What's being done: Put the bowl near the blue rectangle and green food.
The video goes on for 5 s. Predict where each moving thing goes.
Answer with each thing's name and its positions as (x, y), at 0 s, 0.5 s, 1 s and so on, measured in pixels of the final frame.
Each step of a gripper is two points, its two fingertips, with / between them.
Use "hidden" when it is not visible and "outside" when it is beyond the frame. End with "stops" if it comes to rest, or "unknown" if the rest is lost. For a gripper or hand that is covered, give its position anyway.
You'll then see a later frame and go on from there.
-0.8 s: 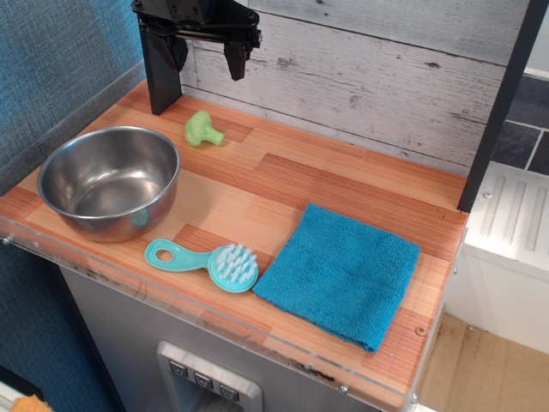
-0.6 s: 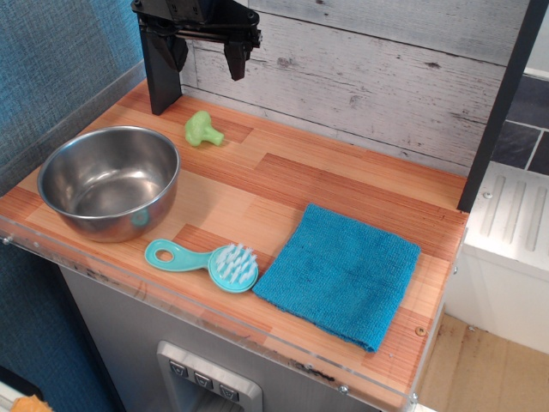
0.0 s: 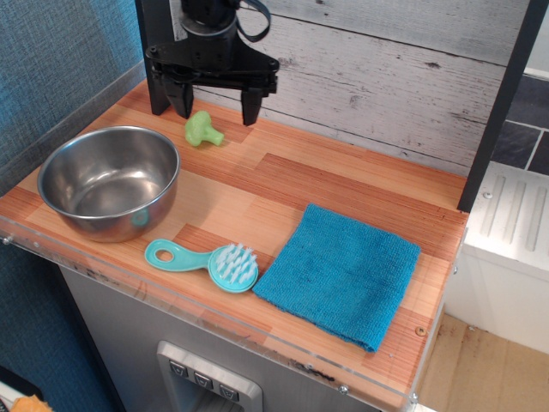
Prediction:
silver metal bowl: (109, 184) (109, 184) (109, 184) (109, 184) (106, 186) (98, 184) (93, 165) (142, 124) (226, 97) (266, 127) (275, 150)
black robot gripper: (185, 118)/(249, 125) (183, 154)/(249, 163) (160, 175)/(226, 187) (134, 193)/(198, 204) (140, 203)/(187, 211) (154, 199)/(174, 206) (152, 178)/(171, 187) (201, 139)/(219, 149) (280, 115)/(297, 127) (314, 145)/(330, 158) (320, 169)/(336, 183)

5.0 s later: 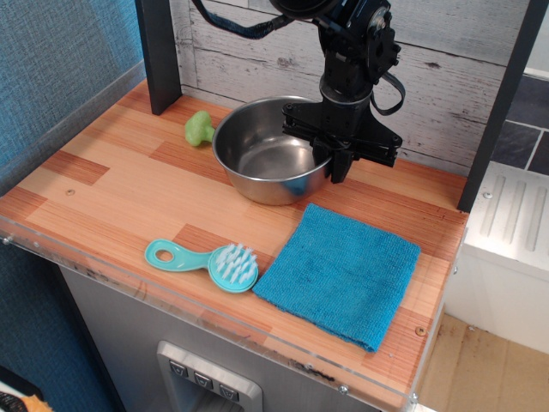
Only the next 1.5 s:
black robot gripper: (320, 169)/(336, 183) (301, 175)/(343, 190) (295, 162)/(349, 178) (296, 127)/(359, 141)

